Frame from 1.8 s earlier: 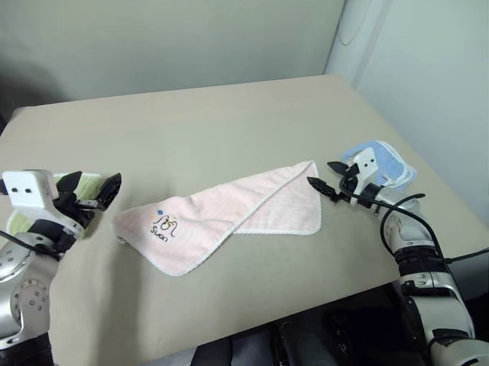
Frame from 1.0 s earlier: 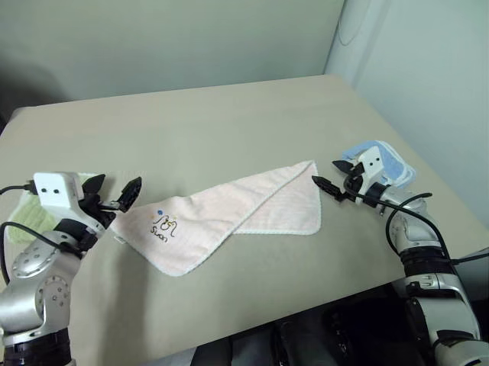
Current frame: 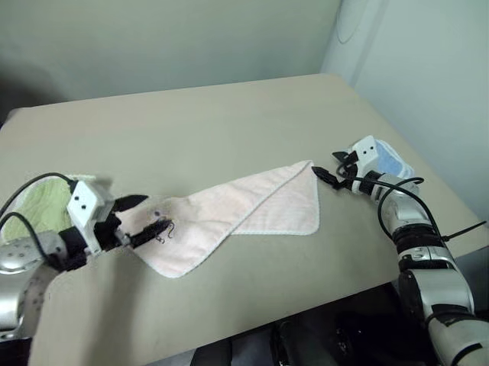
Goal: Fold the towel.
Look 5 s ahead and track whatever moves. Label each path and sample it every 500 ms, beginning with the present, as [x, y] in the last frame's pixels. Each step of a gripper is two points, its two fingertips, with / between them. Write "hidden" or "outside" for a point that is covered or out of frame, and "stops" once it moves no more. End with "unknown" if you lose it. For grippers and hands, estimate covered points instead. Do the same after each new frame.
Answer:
pink embroidered towel: [224, 216] [224, 216] [220, 216] [224, 211] [225, 210] [224, 210] [225, 208] [228, 202] [232, 196] [228, 198] [220, 201]
left gripper: [148, 197]/[171, 220] [180, 239]/[177, 279] [184, 256]/[182, 271] [180, 243]/[183, 251] [177, 237]/[182, 243] [173, 240]/[178, 246] [164, 237]/[169, 243] [149, 228]/[154, 233] [134, 219]/[138, 222] [123, 212]/[127, 214] [115, 201]/[118, 204]
right gripper: [312, 167]/[332, 153] [308, 168]/[329, 153] [309, 170]/[330, 156] [303, 171]/[322, 155] [296, 173]/[312, 159] [300, 166]/[306, 160] [308, 167]/[310, 165] [320, 179]/[322, 177] [331, 191]/[333, 188] [338, 189]/[340, 187] [340, 175]/[342, 172]

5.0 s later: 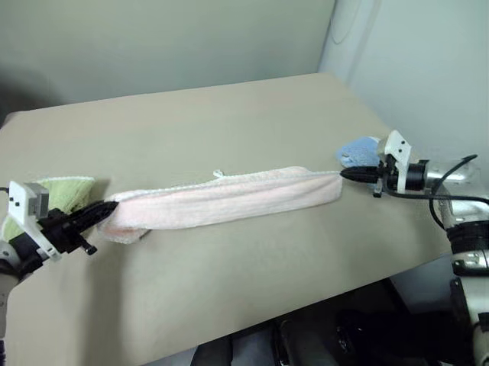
pink embroidered towel: [220, 201] [218, 198] [218, 198] [217, 199] [213, 199] [210, 199] [207, 199] [242, 197] [257, 194] [245, 196] [240, 198]
left gripper: [115, 201]/[118, 204] [122, 203]/[129, 205] [123, 196]/[142, 202] [101, 194]/[129, 207] [116, 190]/[143, 210] [140, 190]/[164, 214] [162, 194]/[184, 218] [169, 202]/[190, 226] [175, 204]/[196, 228] stops
right gripper: [340, 175]/[342, 172] [323, 164]/[326, 161] [317, 167]/[327, 154] [326, 169]/[332, 164] [311, 180]/[320, 188] [297, 183]/[308, 197] [289, 178]/[299, 193] [324, 178]/[329, 184] [324, 164]/[328, 168] [283, 189]/[286, 190] [263, 195]/[269, 185]

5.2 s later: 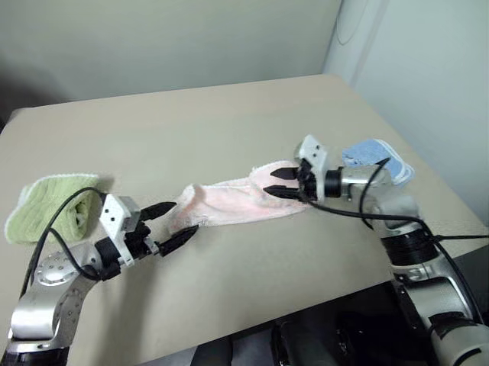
pink embroidered towel: [241, 198] [241, 198] [244, 199] [249, 198] [249, 199] [247, 200] [247, 197] [255, 189] [273, 186] [275, 190] [275, 190]
left gripper: [176, 204]/[199, 226] [162, 200]/[185, 205] [175, 207]/[187, 210] [187, 200]/[192, 202] [188, 197]/[193, 199] [184, 206]/[188, 209] [181, 196]/[184, 199] [212, 163]/[214, 166] [280, 157]/[282, 160] [301, 183]/[303, 187] [282, 149]/[286, 152]
right gripper: [263, 189]/[270, 174] [272, 173]/[274, 172] [272, 168]/[274, 166] [268, 155]/[270, 153] [268, 155]/[270, 153] [265, 157]/[267, 155] [262, 158]/[264, 156] [282, 148]/[284, 146] [319, 129]/[322, 127] [323, 134]/[325, 131] [306, 140]/[308, 138]

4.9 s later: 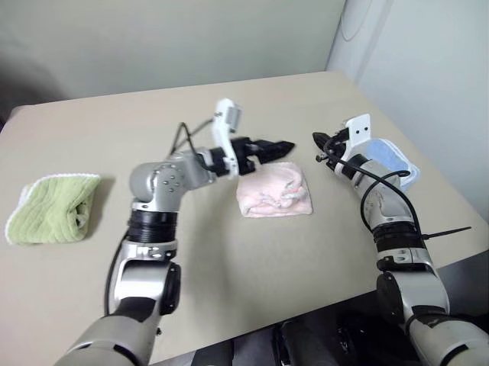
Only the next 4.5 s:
pink embroidered towel: [274, 190] [281, 190] [279, 190] [280, 191] [285, 191] [250, 176] [156, 139] [53, 127] [47, 170] [44, 195]
left gripper: [291, 143]/[295, 146] [256, 169]/[260, 172] [254, 166]/[258, 168] [250, 178]/[253, 181] [266, 186]/[268, 189] [241, 171]/[243, 174] [145, 136]/[148, 139] [38, 125]/[43, 129] [30, 173]/[35, 176] [12, 207]/[18, 209]
right gripper: [313, 135]/[315, 133] [287, 159]/[289, 157] [290, 173]/[293, 171] [298, 167]/[300, 165] [300, 162]/[303, 160] [304, 160]/[306, 158] [313, 154]/[315, 151] [317, 148]/[319, 146] [310, 149]/[312, 147] [305, 149]/[307, 147]

